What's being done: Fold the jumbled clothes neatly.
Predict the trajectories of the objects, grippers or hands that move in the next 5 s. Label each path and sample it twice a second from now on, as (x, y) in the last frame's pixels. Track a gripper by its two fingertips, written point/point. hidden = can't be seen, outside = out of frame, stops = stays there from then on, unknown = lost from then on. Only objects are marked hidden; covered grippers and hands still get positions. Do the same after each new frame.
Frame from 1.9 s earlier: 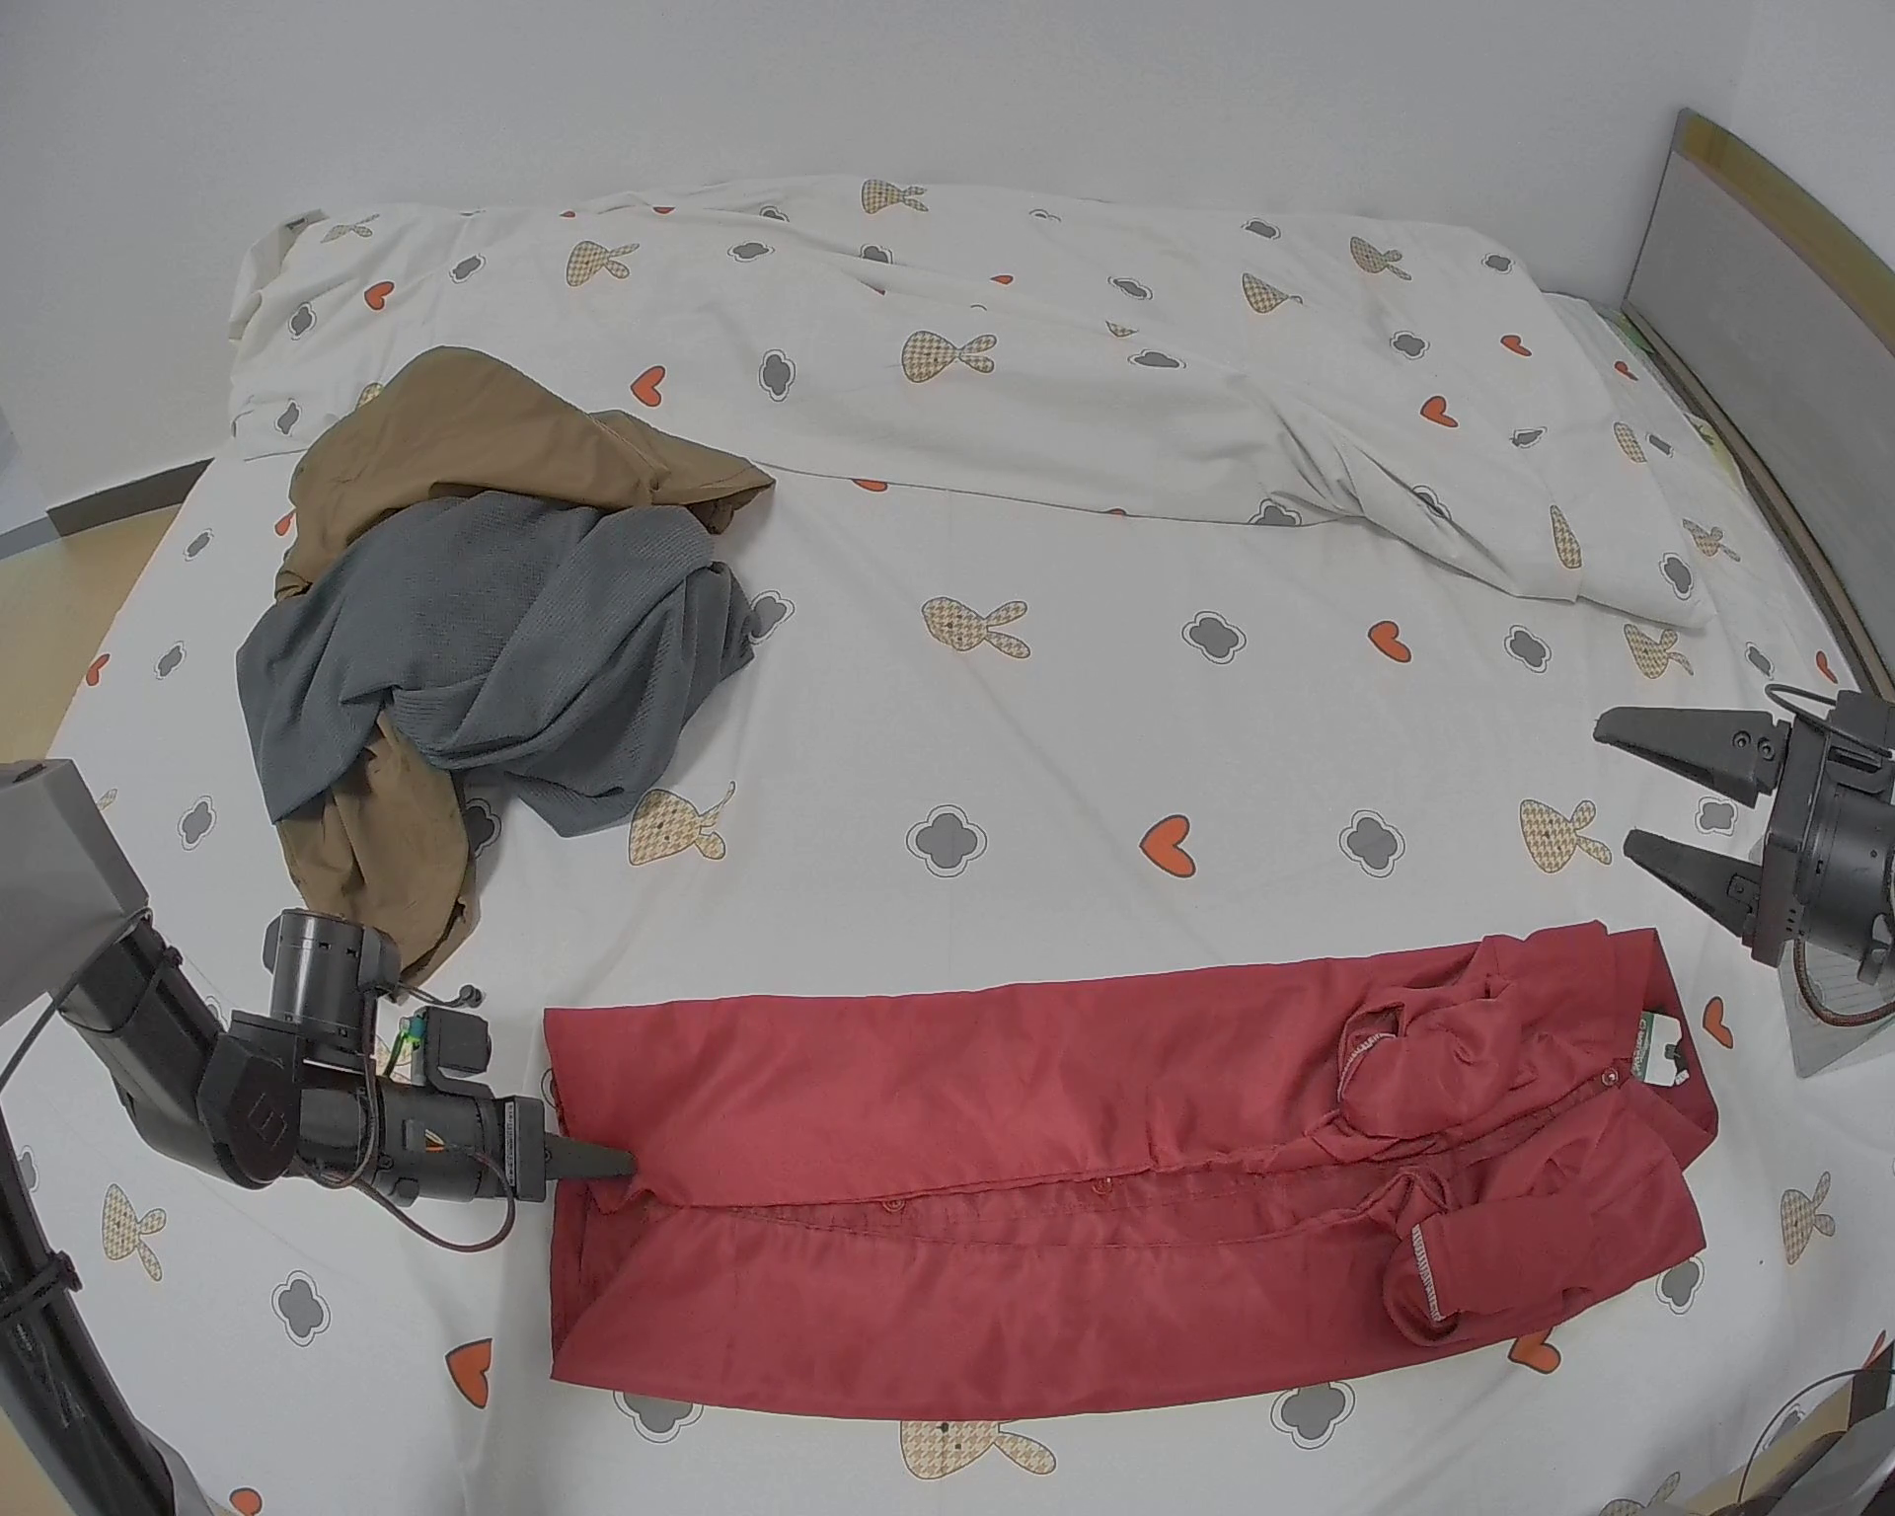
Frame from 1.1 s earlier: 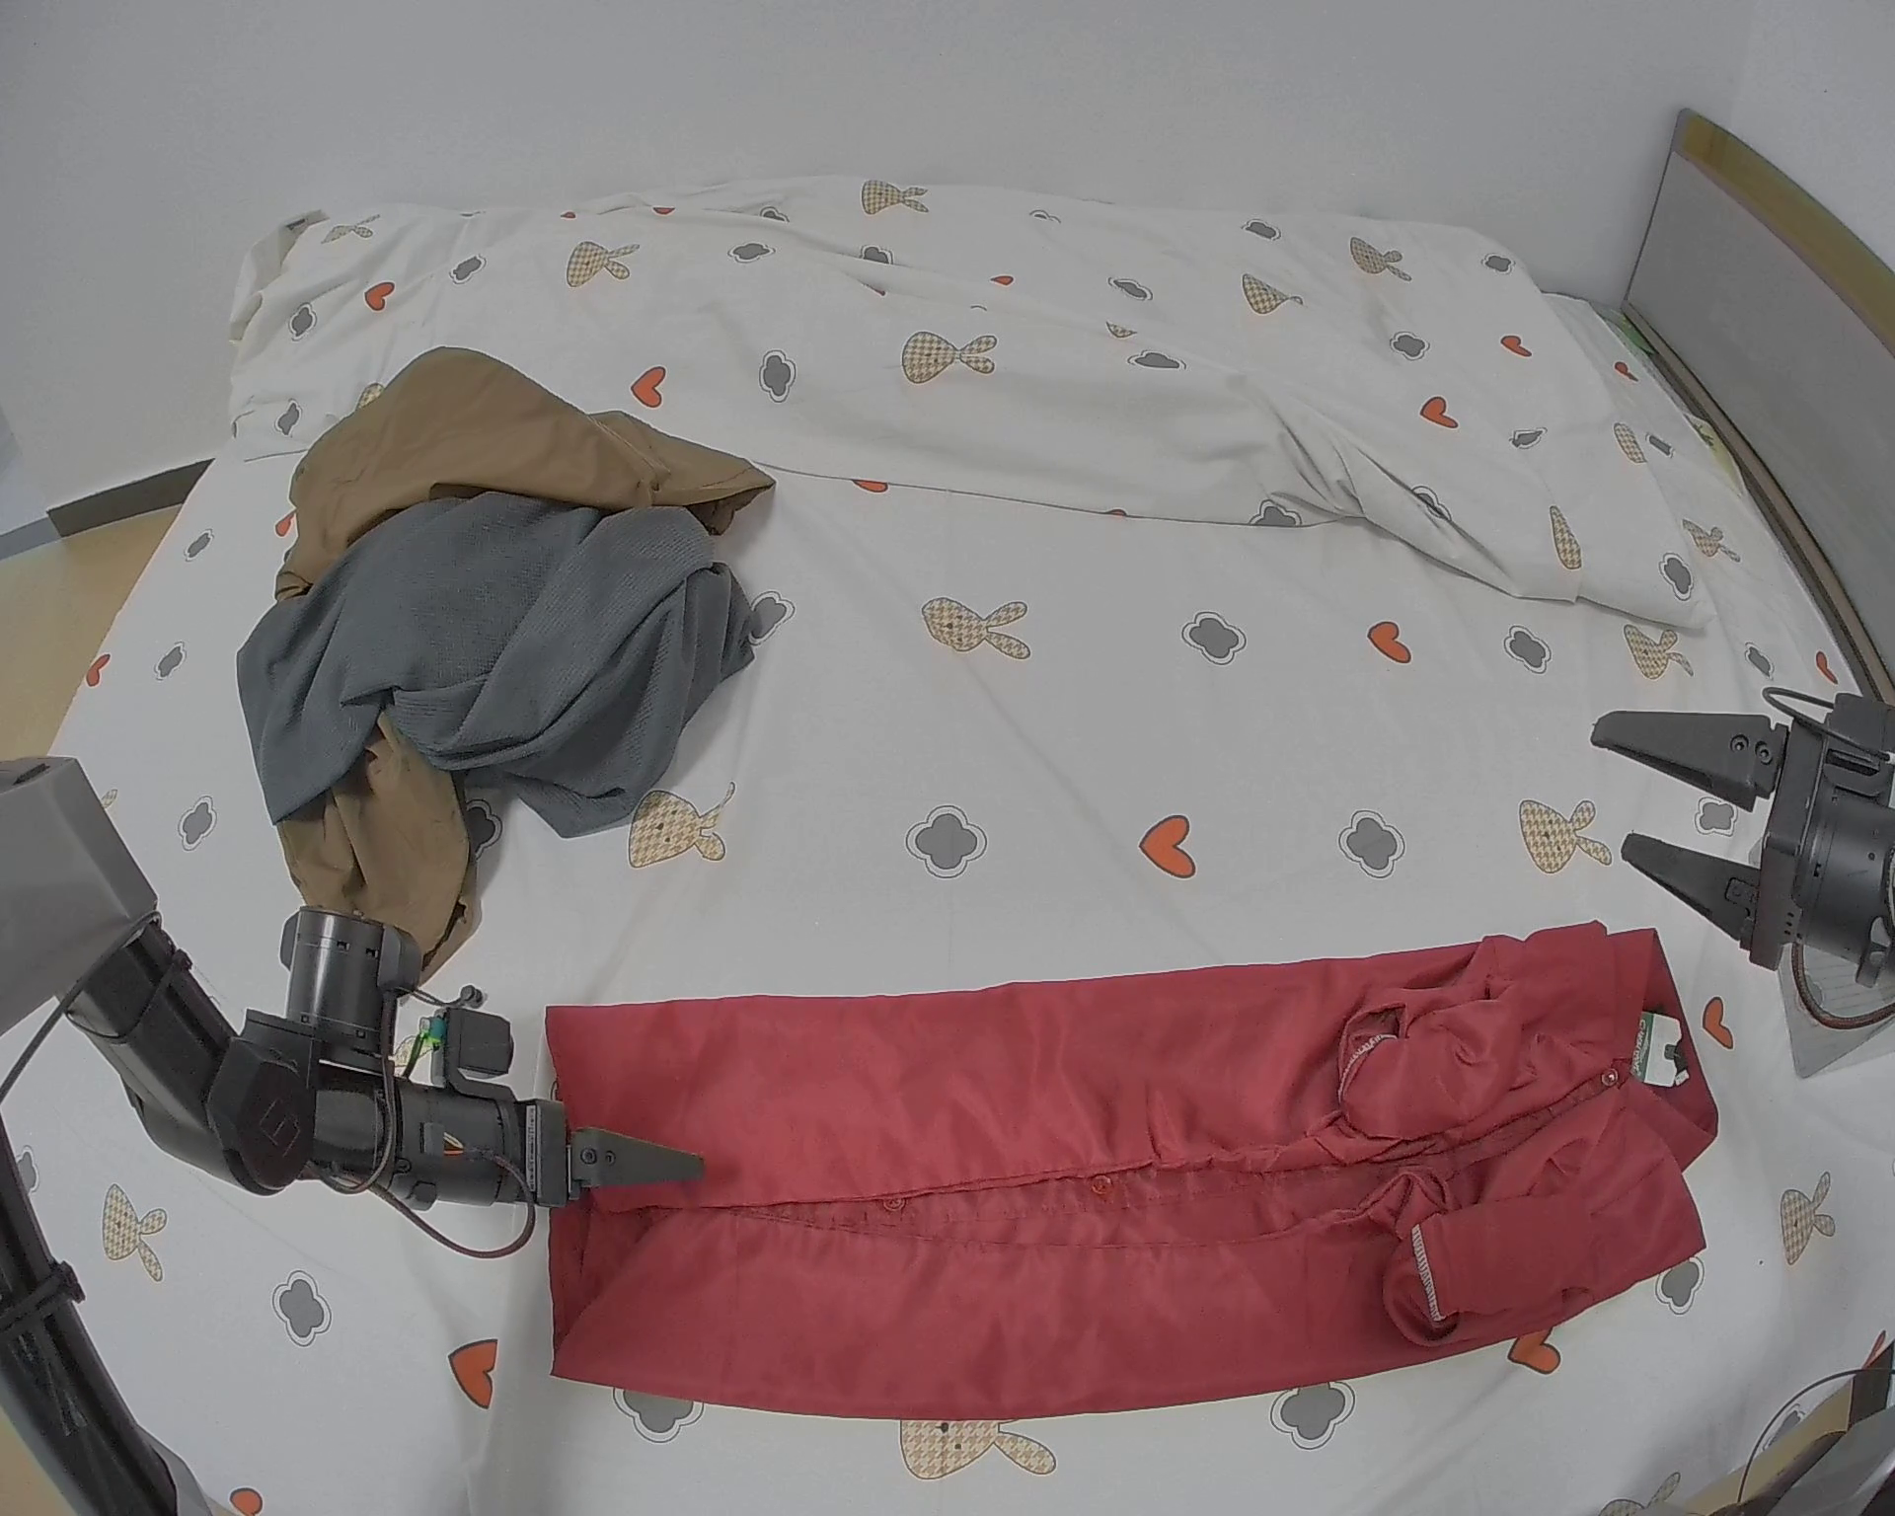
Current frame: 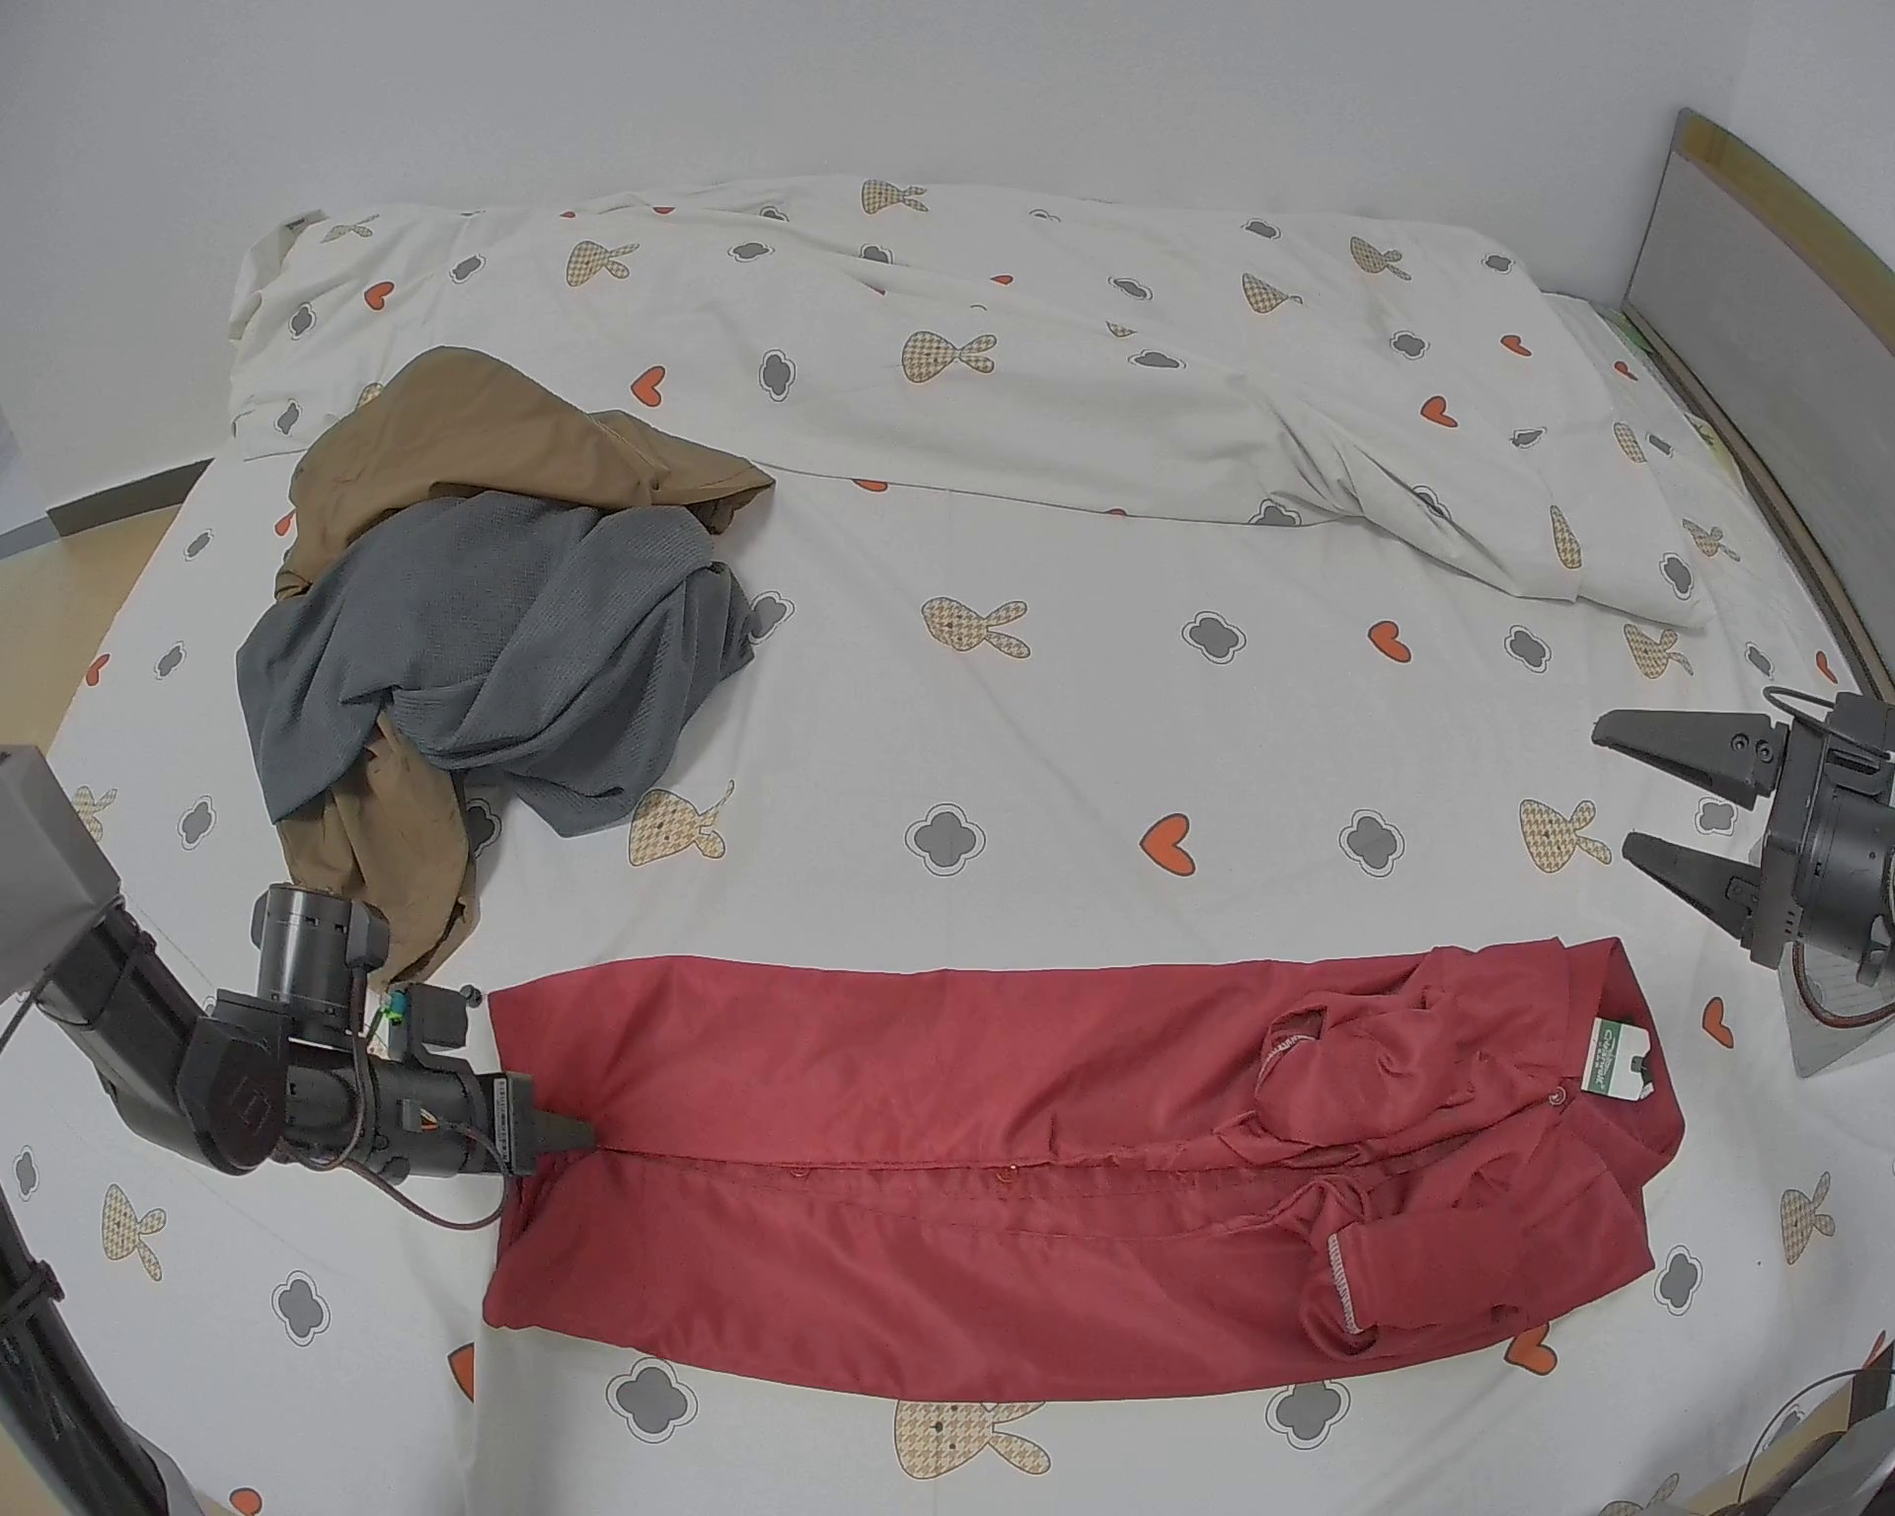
red shirt: (1072, 1167) (971, 1155) (986, 1152) (1001, 1149) (1011, 1149) (998, 1163) (998, 1171) stops
robot's left gripper: (585, 1123)/(591, 1123) (452, 1077)/(459, 1078) (519, 1051)/(528, 1052) (706, 1017)/(717, 1018) (741, 1036)/(753, 1038) (804, 1062)/(816, 1065) (955, 1063)/(968, 1067) (1140, 1095)/(1153, 1098) (1241, 1120)/(1253, 1124) (1171, 1199)/(1333, 1268) (1163, 1213)/(1329, 1286)

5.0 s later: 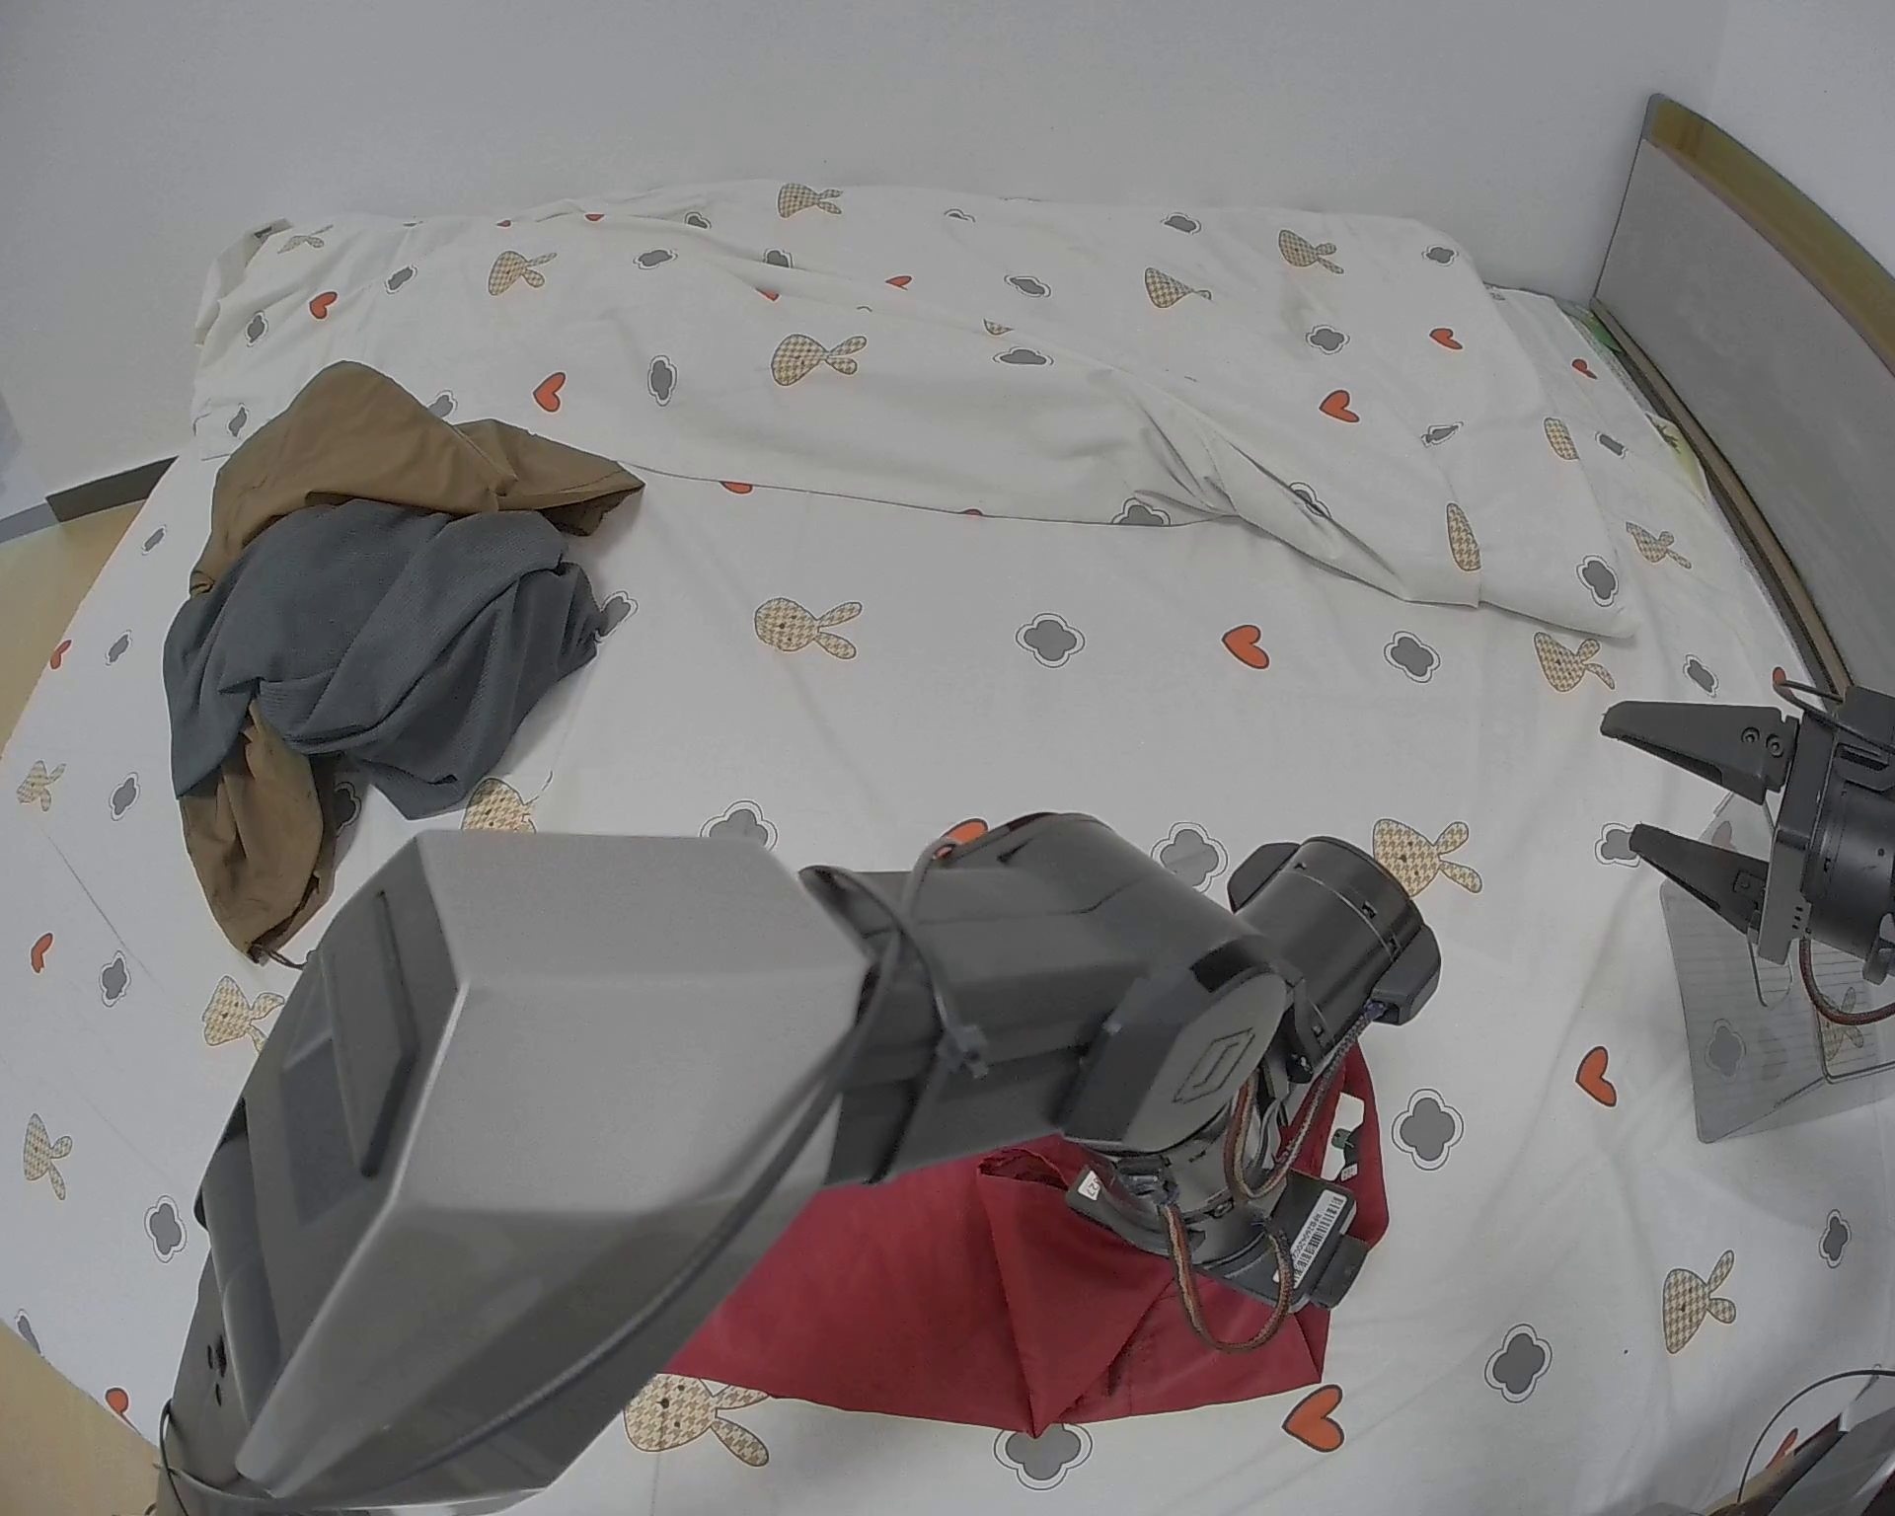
robot's left gripper: (1163, 1213)/(1329, 1286) (1162, 1149)/(1332, 1253) (1118, 1104)/(1296, 1265) (616, 1183)/(788, 1343) (382, 1125)/(514, 1233) (310, 1078)/(427, 1186) (308, 1078)/(425, 1186) (324, 1090)/(443, 1195) (339, 1105)/(463, 1206) stops
robot's right gripper: (1615, 716)/(1638, 840) (1614, 718)/(1637, 843) (1586, 752)/(1614, 875) (1284, 1061)/(1434, 1120) (921, 1081)/(1135, 1114) (713, 1114)/(918, 1139) (841, 1164)/(1029, 1184) (1077, 1268)/(1265, 1271) (1204, 1180)/(1361, 1200) (1238, 1142)/(1373, 1160) (1203, 1113)/(1332, 1136)

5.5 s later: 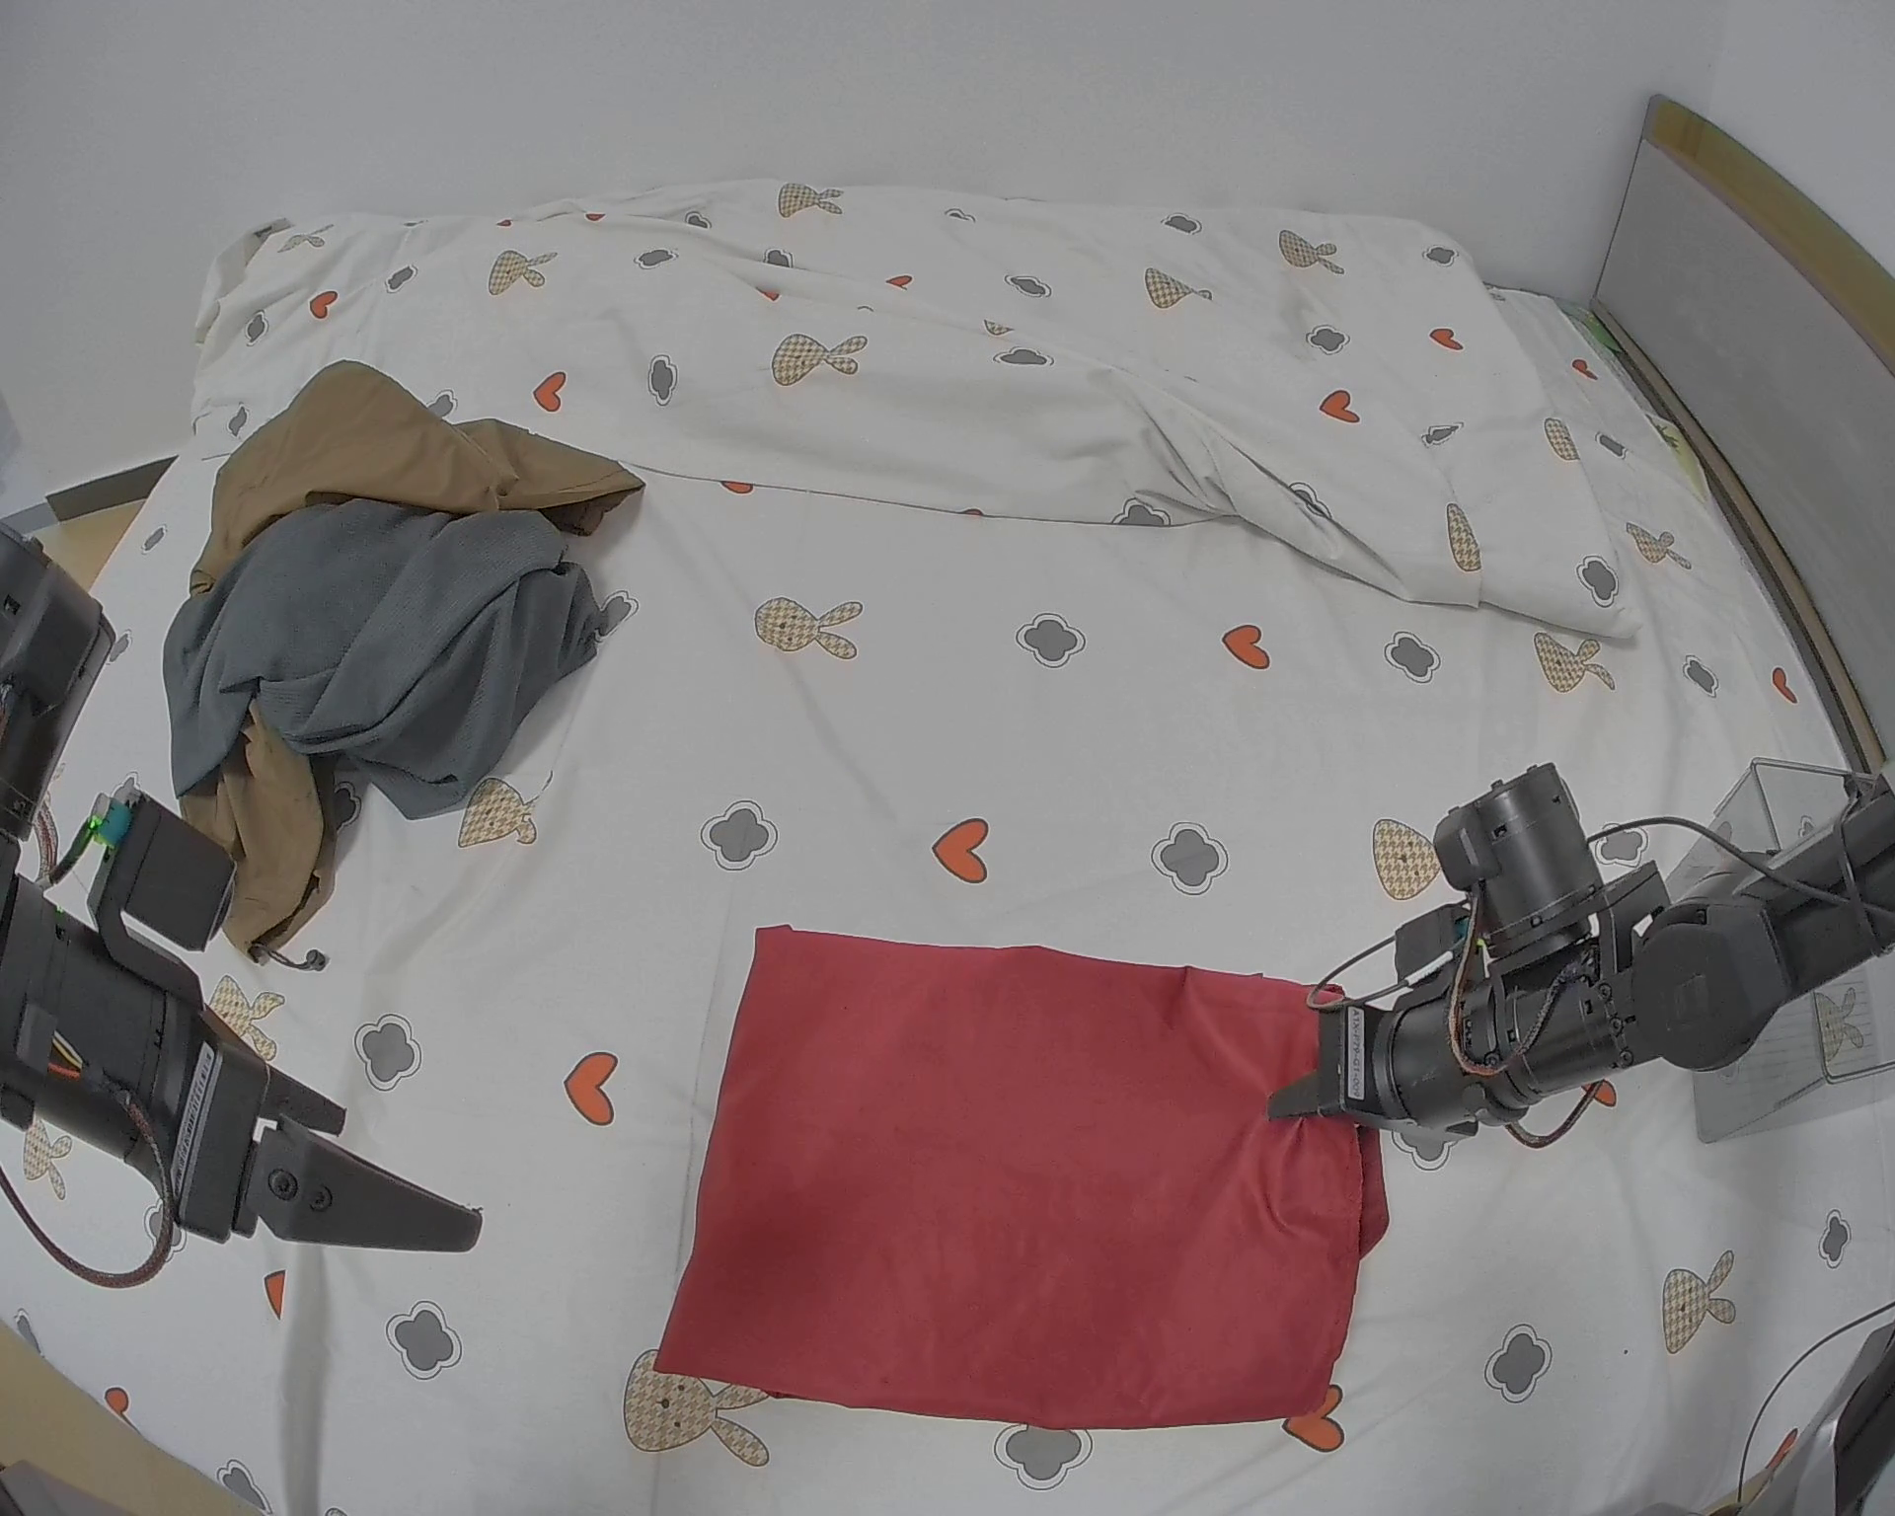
red shirt: (1019, 1184) (1044, 1160) (1039, 1170) (1039, 1170) (1039, 1170) (1044, 1168) (1064, 1164) stops
robot's left gripper: (348, 1112)/(472, 1213) (352, 1112)/(476, 1212) (358, 1114)/(484, 1212) (364, 1117)/(490, 1216) (367, 1121)/(494, 1220) (369, 1122)/(496, 1221) (372, 1124)/(499, 1221) (381, 1119)/(511, 1215) (417, 1053)/(543, 1172) (296, 843)/(389, 913) (527, 971)/(588, 989)
robot's right gripper: (1273, 1100)/(1281, 1101) (1293, 998)/(1300, 999) (1276, 1061)/(1330, 1060) (1310, 1214)/(1429, 1201) (1243, 1313)/(1363, 1294) (1273, 1306)/(1305, 1302) (1378, 1252)/(1385, 1252) (1358, 1255)/(1371, 1254) (1366, 1170)/(1472, 1183) (1497, 968)/(1544, 1008) (1480, 987)/(1539, 991)

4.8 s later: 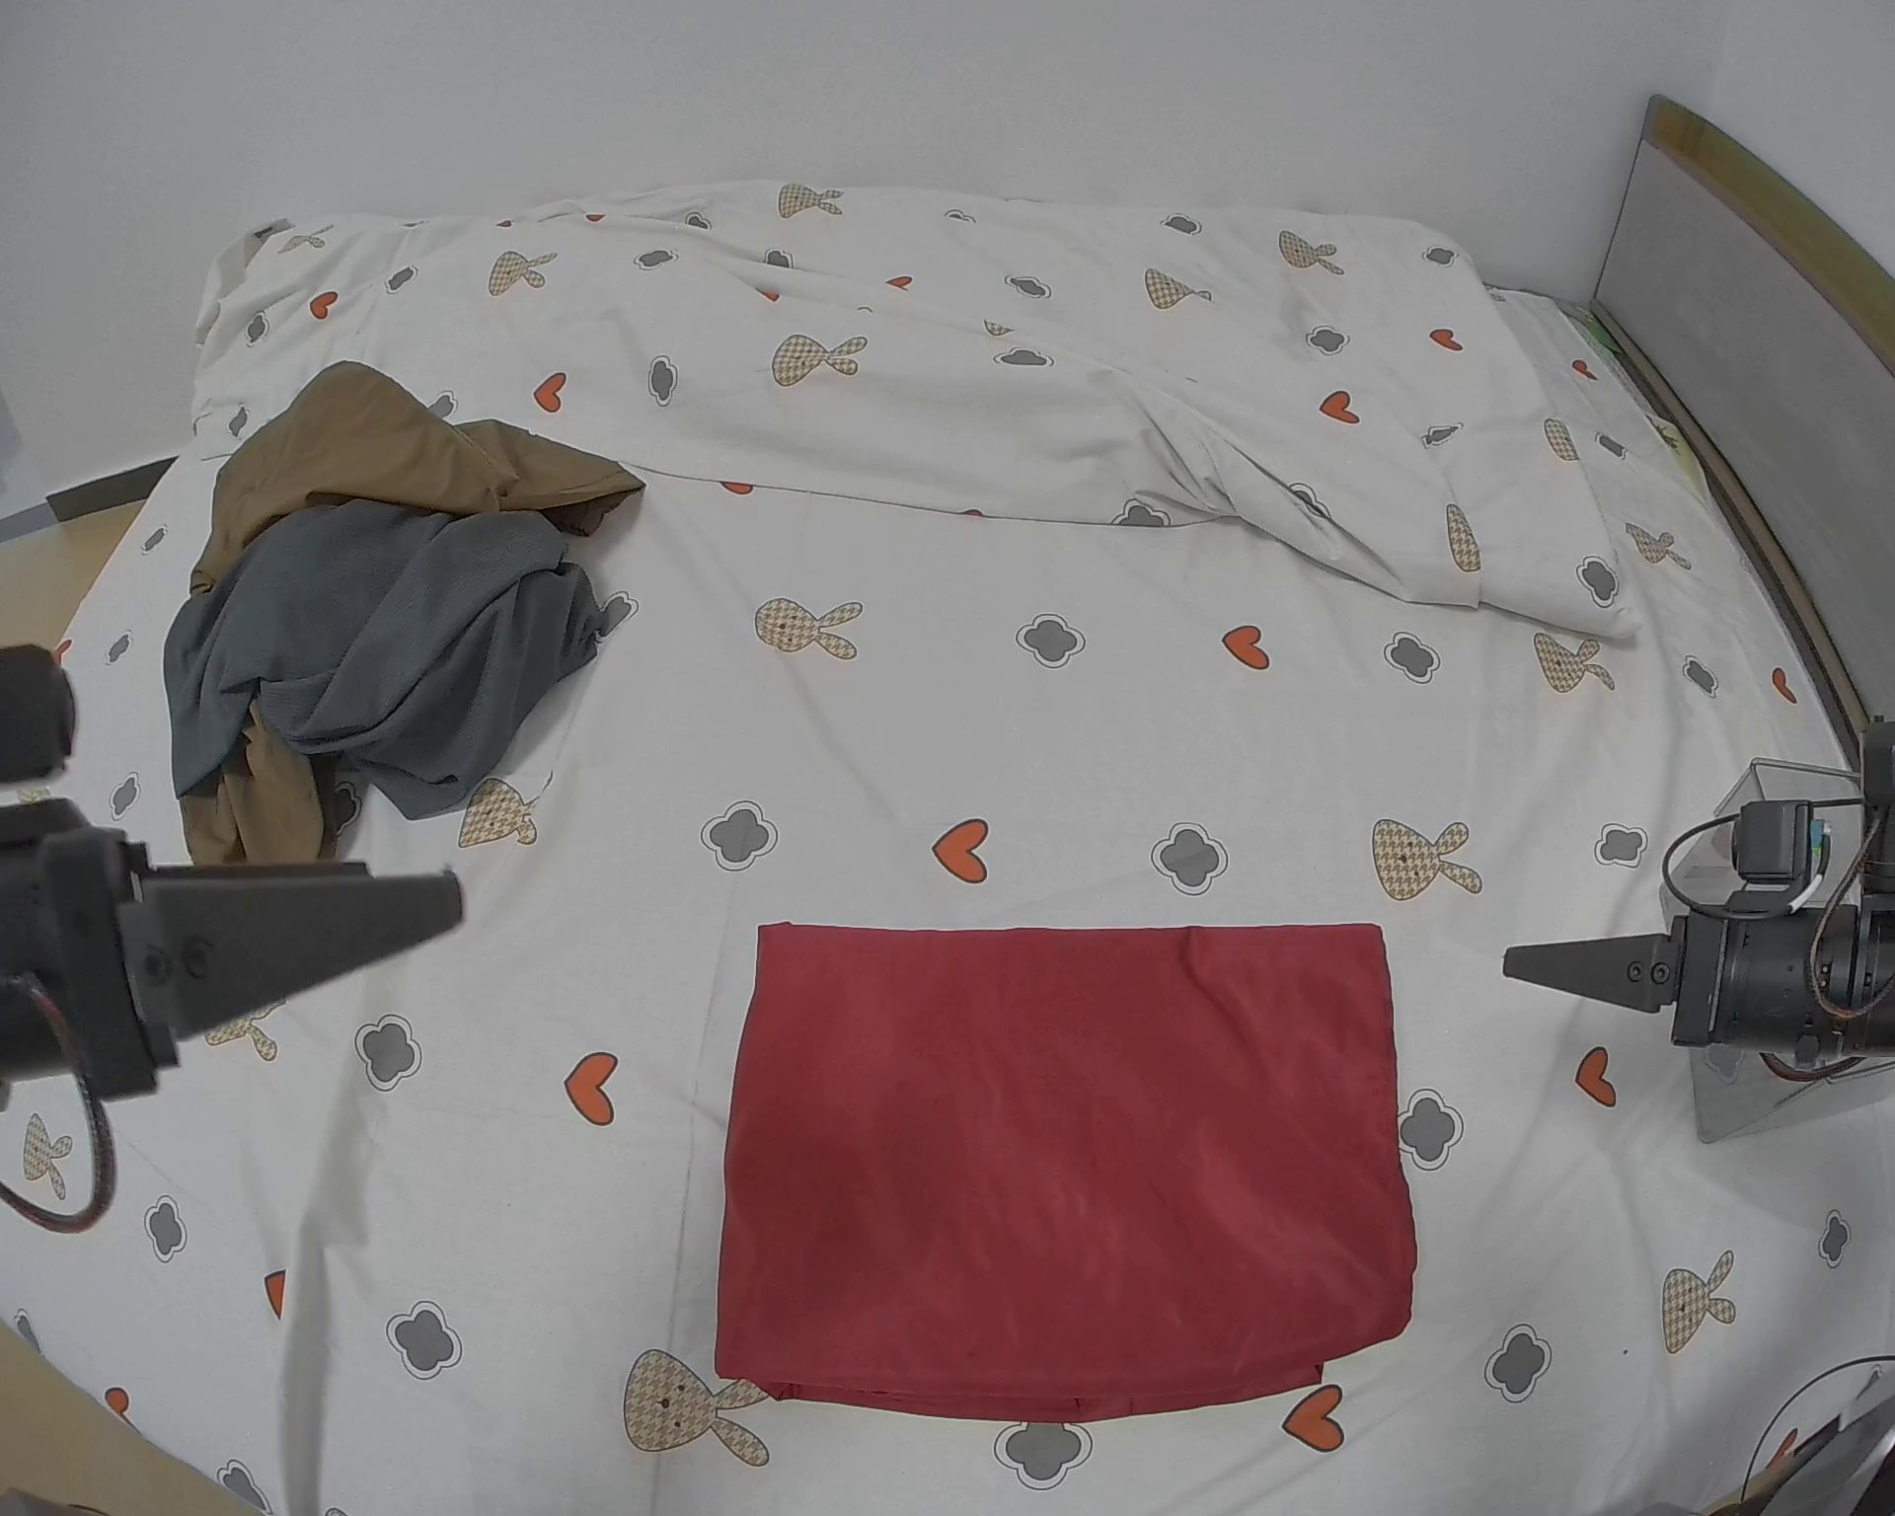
robot's left gripper: (373, 867)/(450, 882) (593, 1024)/(647, 1025) (636, 1062)/(682, 1052) (679, 1078)/(729, 1073) (689, 1063)/(743, 1058) (705, 1051)/(760, 1047) (728, 1056)/(784, 1054) (745, 1117)/(802, 1117) (787, 1136)/(845, 1145) (800, 1140)/(857, 1149) (808, 1143)/(867, 1151)
robot's right gripper: (1513, 958)/(1577, 963) (1434, 992)/(1482, 994) (1378, 1082)/(1421, 1088) (1320, 1133)/(1367, 1134) (1324, 1134)/(1373, 1138) (1258, 1166)/(1321, 1160) (1223, 1176)/(1283, 1176) (1208, 1194)/(1269, 1190) (1201, 1199)/(1262, 1193) (1188, 1198)/(1249, 1188) (1182, 1187)/(1243, 1184)

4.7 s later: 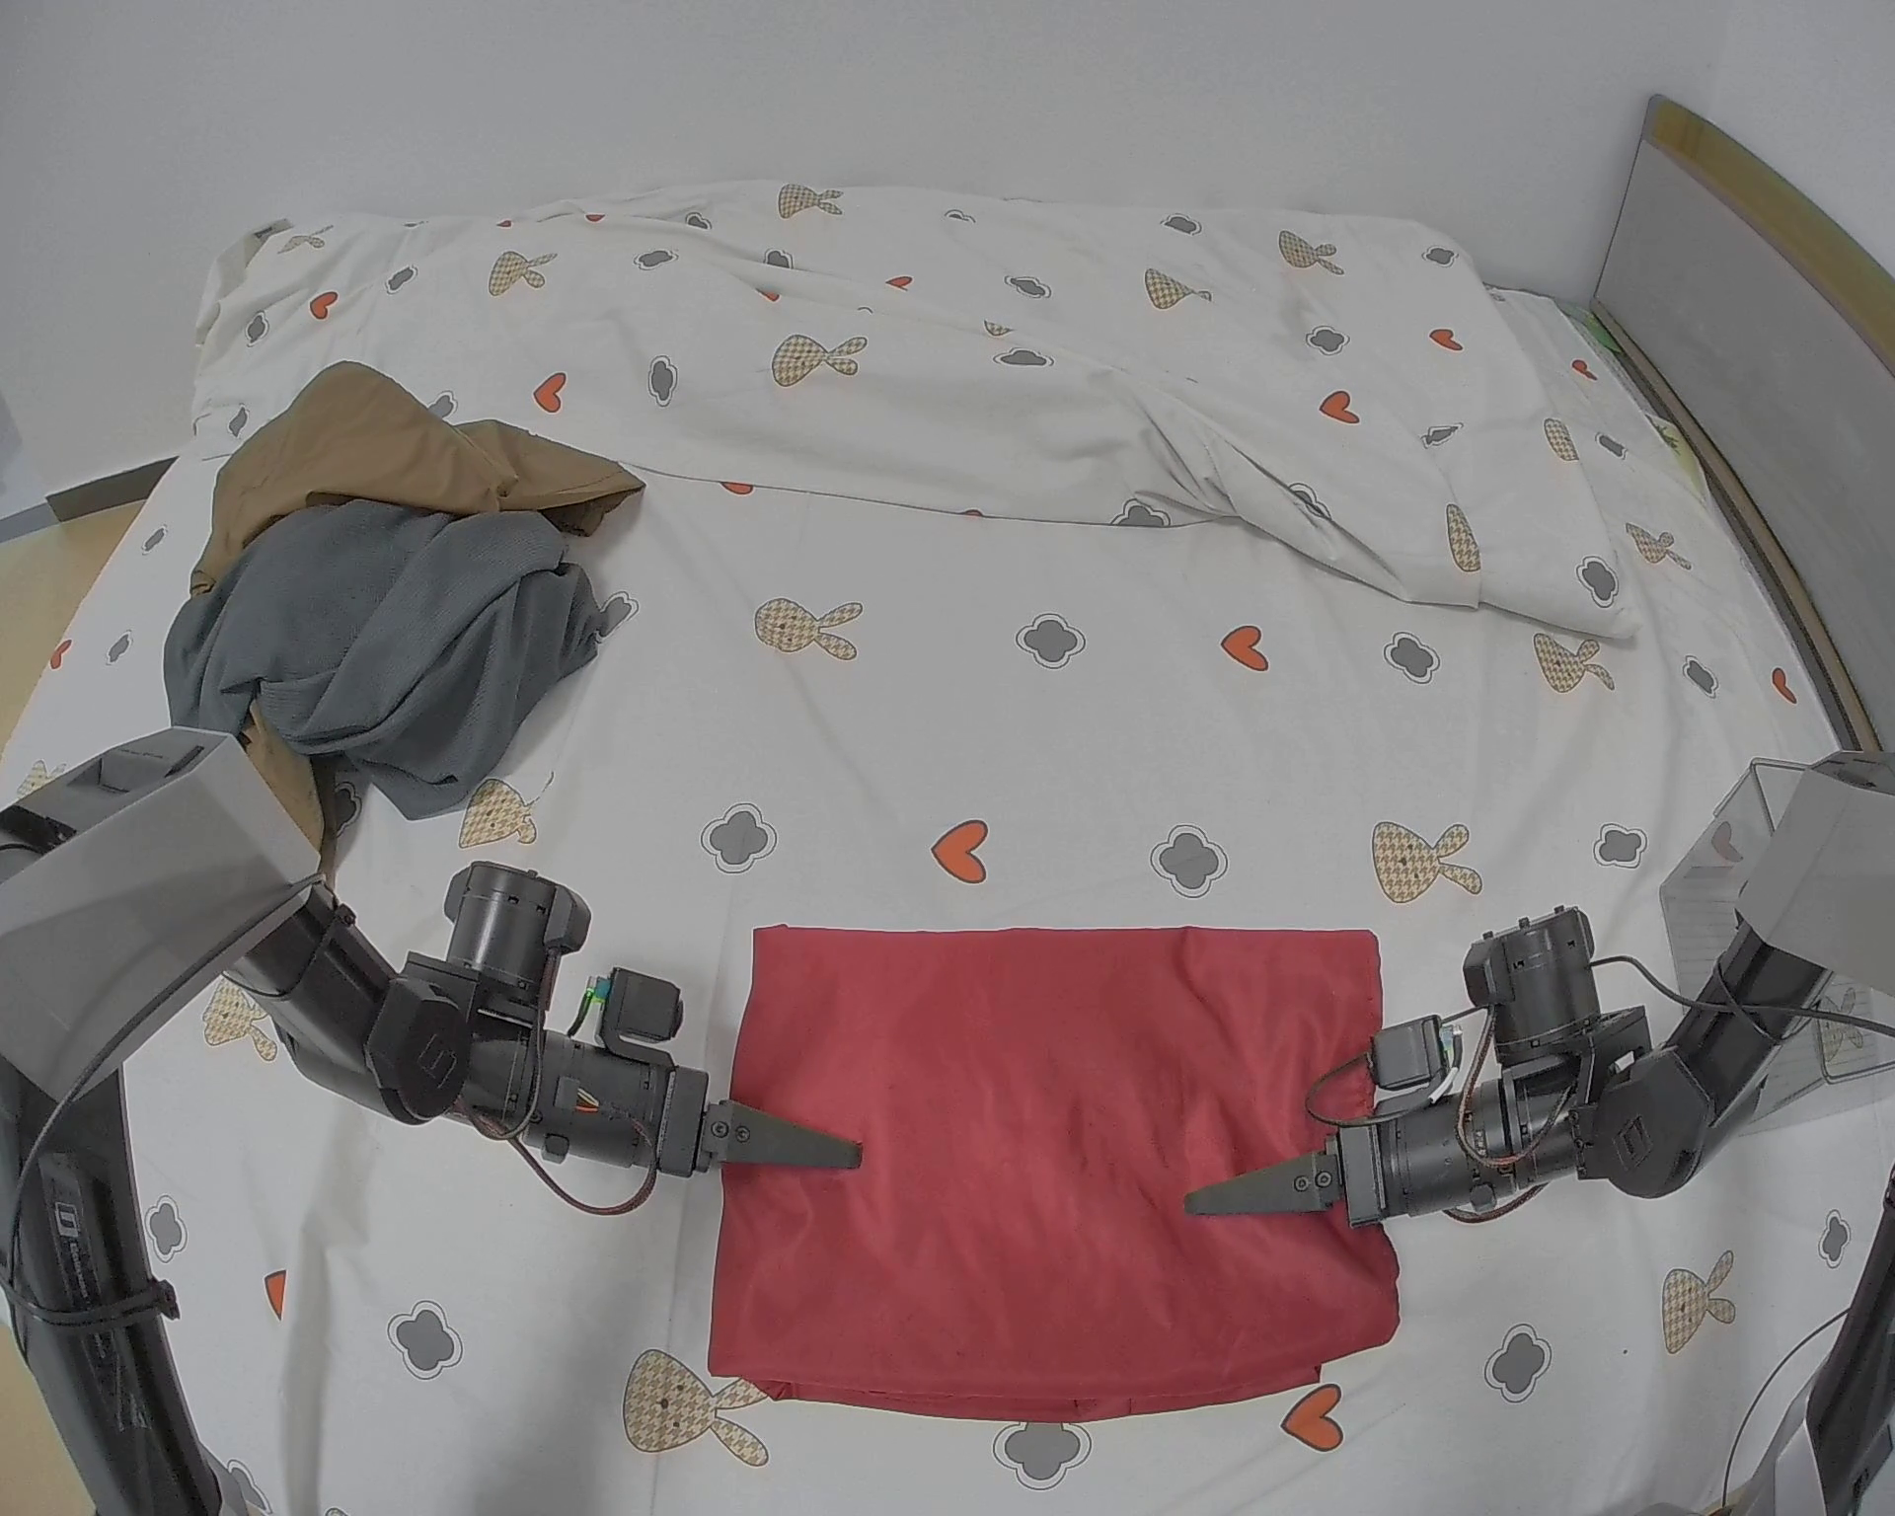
robot's left gripper: (789, 1138)/(846, 1145) (833, 1144)/(892, 1154) (786, 1131)/(841, 1139) (758, 1179)/(812, 1184) (802, 1183)/(858, 1186) (892, 1108)/(943, 1095) (898, 1148)/(950, 1131) (916, 1151)/(970, 1134) (925, 1174)/(981, 1156) (920, 1177)/(977, 1163) (910, 1173)/(965, 1166)
robot's right gripper: (1188, 1198)/(1249, 1189) (1168, 1147)/(1227, 1155) (1164, 1155)/(1221, 1164) (1165, 1157)/(1222, 1166) (1164, 1159)/(1221, 1168) (1160, 1169)/(1217, 1177) (1119, 1177)/(1180, 1179) (1101, 1188)/(1165, 1189) stops

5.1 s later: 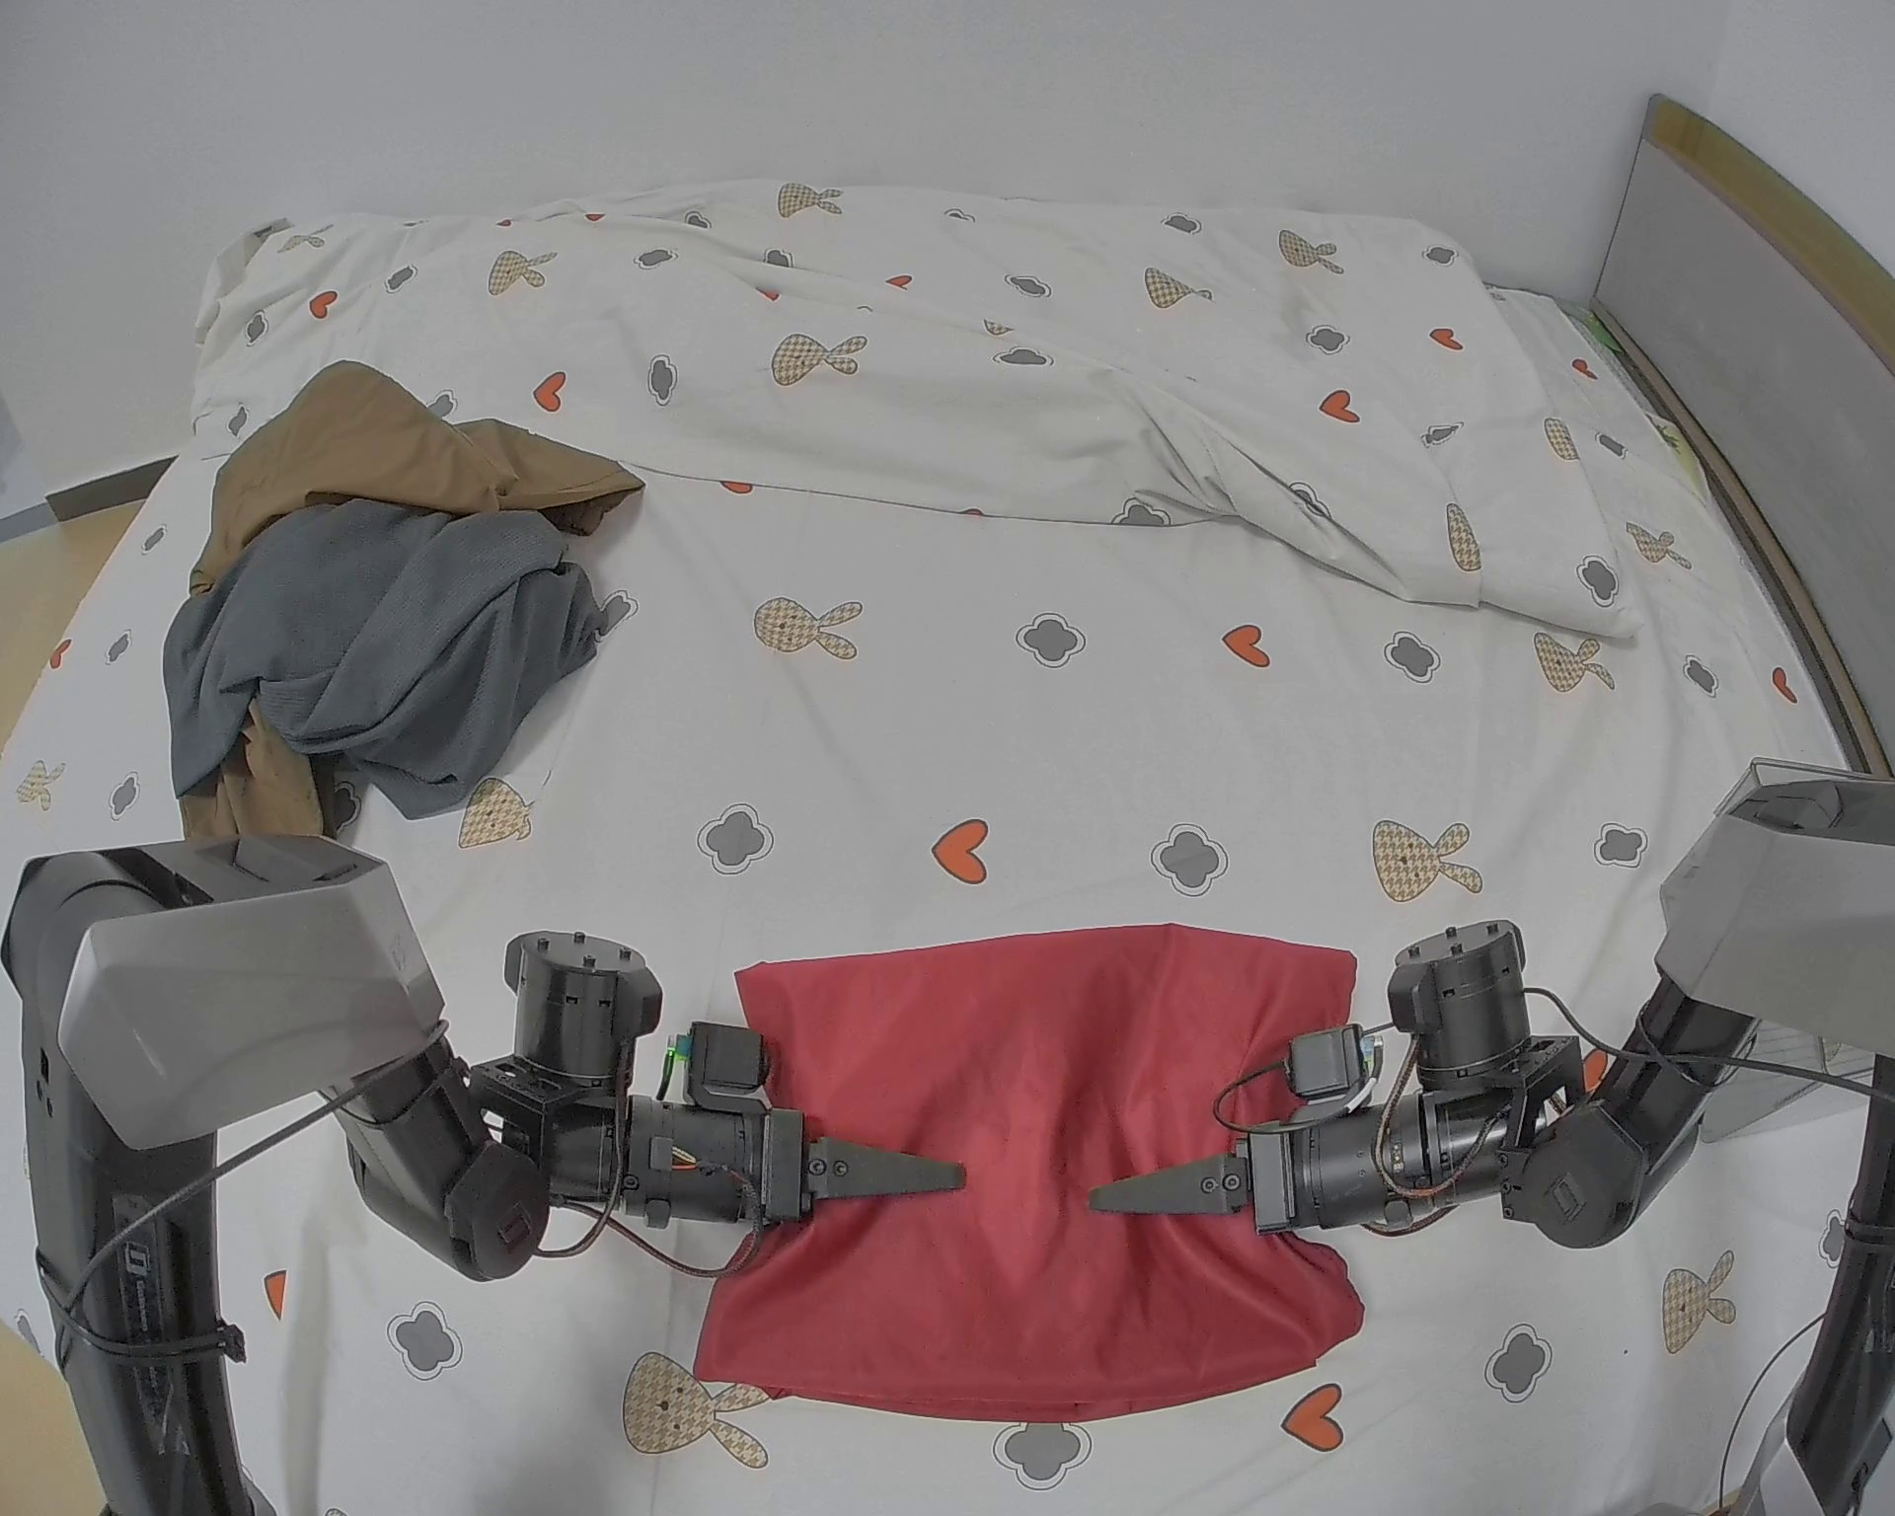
red shirt: (1042, 1172) (1035, 1175) (1031, 1161) (1025, 1140) (1018, 1117) (1013, 1101) (1015, 1114) stops
robot's left gripper: (914, 1175)/(958, 1169) (928, 1171)/(938, 1170) (930, 1158)/(940, 1156) (919, 1082)/(929, 1078) (918, 1057)/(928, 1053) (925, 1078)/(938, 1072) (873, 1112)/(933, 1081) (873, 1159)/(935, 1142) (901, 1170)/(966, 1155) (906, 1156)/(953, 1144) (920, 1137)/(928, 1135)
robot's right gripper: (1091, 1192)/(1157, 1191) (1120, 1196)/(1132, 1196) (1103, 1187)/(1116, 1189) (1118, 1118)/(1130, 1121) (1127, 1112)/(1139, 1115) (1091, 1123)/(1107, 1128) (1109, 1127)/(1176, 1149) (1093, 1179)/(1162, 1183) (1093, 1197)/(1104, 1198) (1107, 1177)/(1117, 1177) (1107, 1170)/(1117, 1171)

